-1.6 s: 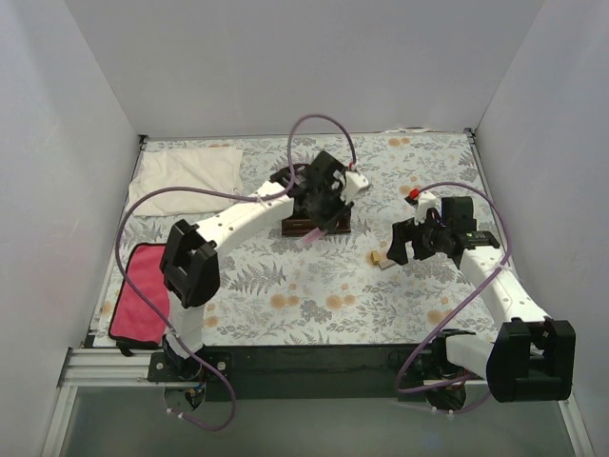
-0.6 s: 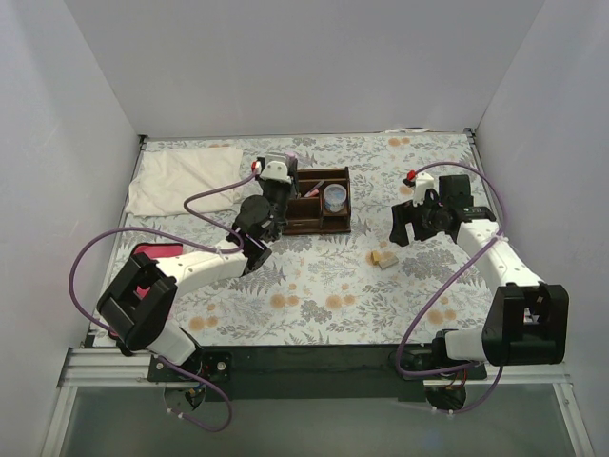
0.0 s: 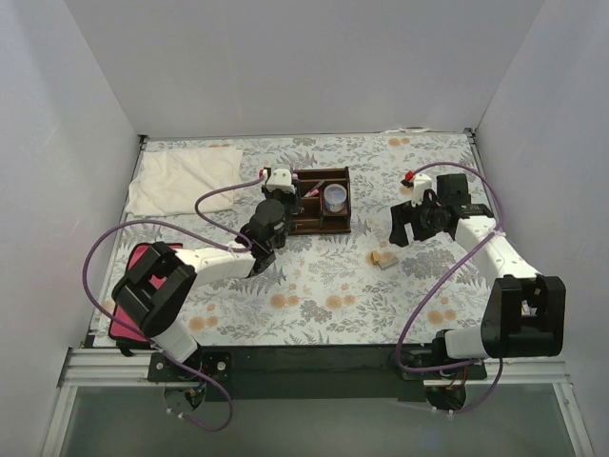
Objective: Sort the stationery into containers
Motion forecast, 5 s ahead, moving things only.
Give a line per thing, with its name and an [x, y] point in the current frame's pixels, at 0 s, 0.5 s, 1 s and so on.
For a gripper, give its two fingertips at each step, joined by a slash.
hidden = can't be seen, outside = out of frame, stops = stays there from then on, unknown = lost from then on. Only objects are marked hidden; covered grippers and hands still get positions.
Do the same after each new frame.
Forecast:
lilac highlighter: hidden hidden hidden [296, 193] [298, 195] hidden [301, 208] stops
robot's left gripper: [290, 178]/[298, 179] [291, 181]/[299, 182] [292, 186]/[300, 188] [293, 191]/[301, 192] [296, 198]/[304, 200] [288, 192]/[310, 199] [215, 98]/[249, 93] [198, 165]/[225, 158] [214, 189]/[236, 184] [247, 220]/[249, 220] [267, 222]/[268, 221]
robot's right gripper: [391, 239]/[414, 229] [390, 244]/[413, 235] [388, 245]/[410, 236] [388, 249]/[410, 240] [388, 253]/[410, 243] [387, 254]/[409, 245] [385, 241]/[405, 228] [384, 260]/[396, 242] [381, 254]/[392, 245] [372, 251]/[387, 248] [349, 226]/[351, 225]

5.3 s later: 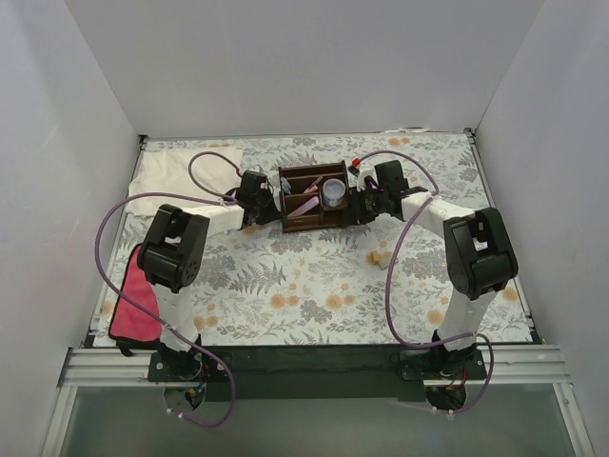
lilac highlighter: [304, 208] [315, 200] stops
brown wooden organizer: [315, 197] [324, 190] stops
small yellow eraser: [375, 257] [375, 257] [375, 257] [375, 257] [375, 257] [374, 255] [367, 234] [348, 214] [342, 207] hidden hidden
round clear tub of paper clips: [334, 191] [343, 179] stops
robot's left gripper: [280, 217]/[282, 216] [288, 201]/[290, 200] [253, 220]/[268, 214] [247, 225]/[264, 217] [244, 230]/[262, 223] [244, 228]/[261, 220] stops
robot's right gripper: [342, 221]/[343, 221] [337, 211]/[338, 211] [364, 245]/[378, 240] [380, 273]/[392, 270] [374, 257]/[384, 254] [375, 260]/[378, 259] [370, 239]/[370, 239] [352, 216]/[352, 216] [343, 212]/[343, 212] [340, 210]/[340, 210] [335, 212]/[340, 210]

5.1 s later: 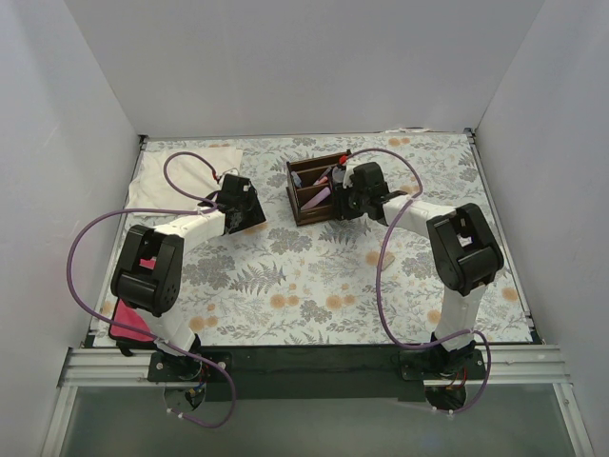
robot's left gripper: [243, 225]/[261, 218] [244, 225]/[261, 218] [244, 225]/[261, 219] [244, 225]/[261, 219] [242, 219]/[262, 212] [234, 210]/[255, 205] [234, 208]/[255, 204] [233, 215]/[254, 211] [232, 212]/[253, 208] stops
robot's right gripper: [332, 213]/[340, 210] [343, 213]/[348, 211] [343, 218]/[343, 218] [340, 211]/[340, 211] [345, 220]/[354, 217] [395, 247]/[408, 245] [391, 262]/[403, 263] [376, 256]/[387, 258] [375, 253]/[389, 251] [378, 269]/[390, 265] [380, 268]/[384, 267]

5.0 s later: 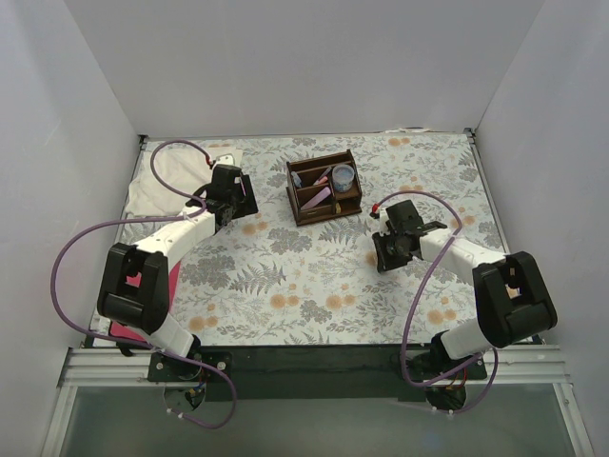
beige eraser: hidden [366, 237] [349, 215] [344, 206] [343, 203] [343, 202] stops
robot's right gripper: [380, 268]/[384, 267] [369, 238]/[369, 238] [354, 217]/[354, 217] [349, 211]/[349, 211] [347, 208]/[347, 208] [346, 207]/[346, 207] [344, 200]/[344, 200] [341, 202]/[351, 196] [354, 208]/[354, 208] [350, 197]/[350, 197] [349, 199]/[349, 199]

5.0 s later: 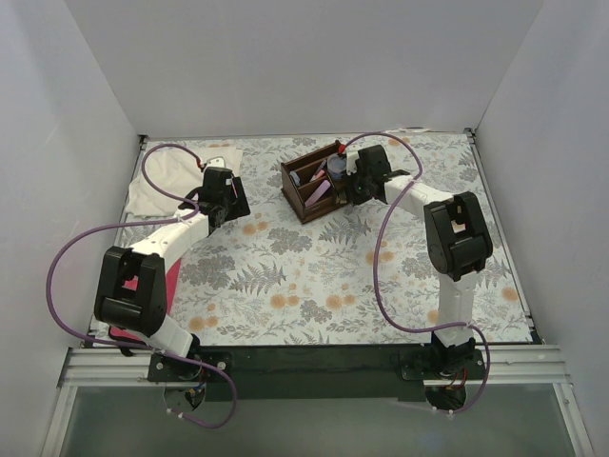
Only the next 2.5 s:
robot's left gripper: [223, 213]/[244, 207] [223, 213]/[244, 207] [223, 214]/[244, 208] [223, 213]/[244, 208] [231, 205]/[247, 201] [250, 209]/[275, 205]
robot's right gripper: [349, 199]/[349, 199] [350, 205]/[350, 205] [348, 202]/[348, 202] [349, 198]/[349, 198] [364, 192]/[386, 185] [375, 163]/[402, 156]

